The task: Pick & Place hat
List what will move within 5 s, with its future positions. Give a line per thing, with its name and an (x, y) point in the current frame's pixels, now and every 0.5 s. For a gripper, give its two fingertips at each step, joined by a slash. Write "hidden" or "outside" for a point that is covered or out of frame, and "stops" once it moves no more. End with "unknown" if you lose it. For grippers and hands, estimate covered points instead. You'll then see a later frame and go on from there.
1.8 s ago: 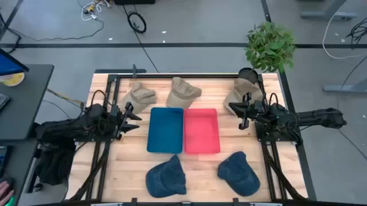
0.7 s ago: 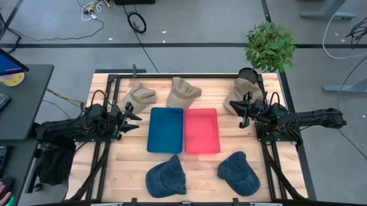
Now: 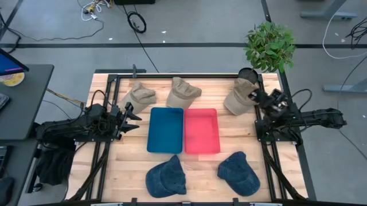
robot's right gripper: (259, 89)/(258, 88) (279, 75)/(278, 74) (300, 51)/(300, 50) (322, 38)/(322, 38) (345, 43)/(345, 43) (343, 41)/(343, 41) (356, 33)/(356, 33) outside outside outside outside

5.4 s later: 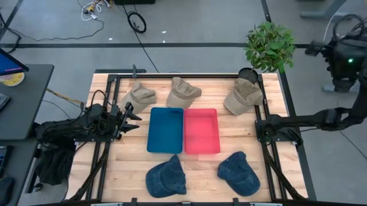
tan baseball cap: (243, 97) (243, 97) (243, 97) (243, 97) (243, 97) (243, 97) (243, 97) (242, 97) (242, 99) (243, 99) (235, 100)
robot's right gripper: (331, 36)/(331, 36) (316, 58)/(316, 58) (281, 88)/(281, 88) (264, 102)/(264, 102) (254, 99)/(254, 99) (239, 100)/(243, 98) (237, 102)/(247, 98) (237, 102)/(244, 100) (240, 104)/(241, 104) (238, 100)/(238, 100) (234, 104)/(234, 104)

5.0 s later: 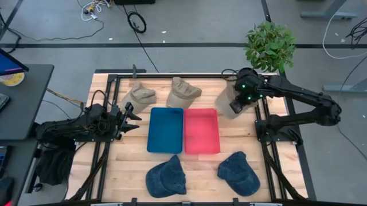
tan baseball cap: (235, 100) (215, 119) (202, 132) (200, 135) (200, 137) (200, 139) (201, 141) stops
robot's right gripper: (234, 104)/(234, 104) (215, 122)/(215, 122) (205, 136)/(205, 136) (205, 139)/(205, 139) (204, 140)/(204, 140) (205, 146)/(205, 144) (198, 138)/(199, 130) (186, 104)/(190, 97) (186, 94)/(190, 88) (185, 96)/(188, 90) (185, 100)/(188, 95)

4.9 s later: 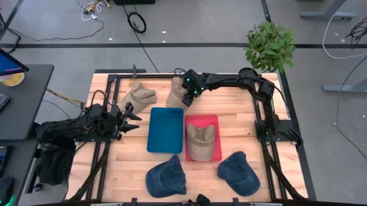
tan baseball cap: (182, 94) (184, 92) (187, 82) (196, 95) (201, 117) (202, 131) (202, 139) (200, 142) (202, 143) stops
robot's right gripper: (184, 100)/(187, 94) (187, 96)/(187, 96) (189, 85)/(189, 85) (202, 97)/(202, 97) (208, 120)/(208, 120) (210, 128)/(210, 128) (210, 145)/(210, 145) (209, 143)/(209, 143) (212, 145)/(212, 144) (212, 150)/(209, 143) (194, 137)/(194, 137)

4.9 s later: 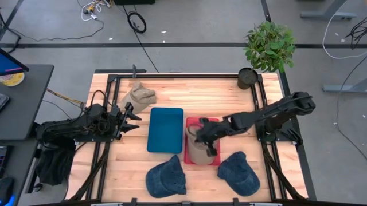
robot's left gripper: (142, 120)/(139, 126) (142, 120)/(139, 126) (142, 120)/(139, 127) (142, 120)/(139, 126) (142, 120)/(139, 126) (142, 120)/(139, 127) (142, 120)/(139, 127) (142, 119)/(139, 126) (140, 112)/(137, 115) (126, 86)/(125, 91) (132, 83)/(135, 88)
robot's right gripper: (195, 141)/(195, 141) (197, 143)/(197, 142) (195, 139)/(195, 139) (208, 135)/(208, 135) (213, 141)/(213, 141) (209, 141)/(209, 141) (203, 123)/(203, 123) (212, 107)/(212, 107) (216, 97)/(216, 97) (224, 90)/(224, 90) (227, 95)/(227, 95)

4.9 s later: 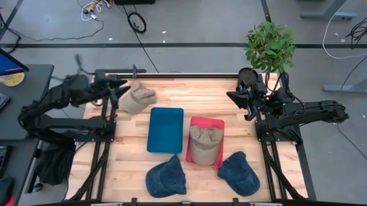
tan baseball cap: (138, 98) (138, 98) (138, 99) (138, 99) (137, 98) (136, 94) (149, 89) (160, 102) (170, 106) (181, 110) (181, 112)
robot's left gripper: (129, 82)/(132, 87) (141, 86)/(145, 91) (144, 83)/(149, 92) (142, 91)/(147, 99) (139, 99)/(140, 100) (140, 93)/(140, 93) (150, 88)/(150, 89) (161, 105)/(161, 105) (171, 116)/(171, 116) (179, 116)/(179, 116) (177, 117)/(177, 118)
robot's right gripper: (227, 93)/(227, 93) (227, 98)/(227, 98) (227, 98)/(227, 98) (227, 98)/(227, 98) (227, 95)/(227, 95) (224, 91)/(224, 91) (221, 91)/(221, 91) (217, 98)/(214, 98) (203, 105)/(203, 109) (191, 107)/(192, 111) (182, 106)/(182, 107)

